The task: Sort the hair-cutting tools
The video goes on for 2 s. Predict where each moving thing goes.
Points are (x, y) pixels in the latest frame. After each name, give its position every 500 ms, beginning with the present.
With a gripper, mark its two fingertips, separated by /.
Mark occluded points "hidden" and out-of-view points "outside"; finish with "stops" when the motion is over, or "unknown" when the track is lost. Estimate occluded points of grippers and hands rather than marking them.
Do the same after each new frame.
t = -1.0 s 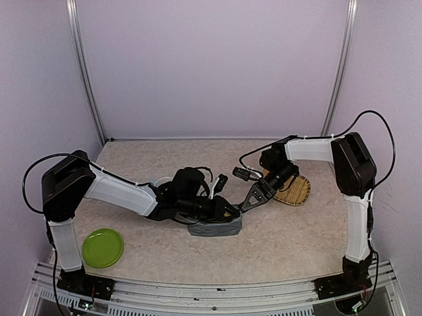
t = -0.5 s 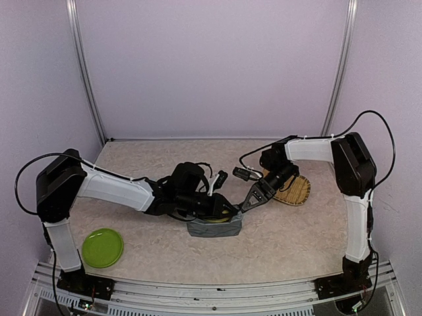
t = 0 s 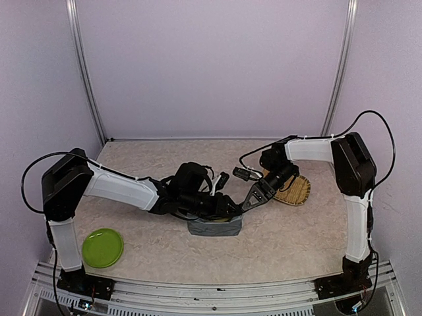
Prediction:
grey zippered pouch: (214, 223) (215, 223) (213, 222) (222, 219) (226, 217)
robot's left gripper: (233, 214)/(240, 212) (235, 213)/(235, 212) (229, 211)/(229, 211) (214, 209)/(214, 209) (200, 214)/(203, 214)
robot's right gripper: (244, 209)/(244, 209) (244, 210)/(244, 210) (243, 209)/(243, 209) (252, 200)/(253, 200) (258, 201)/(258, 201)

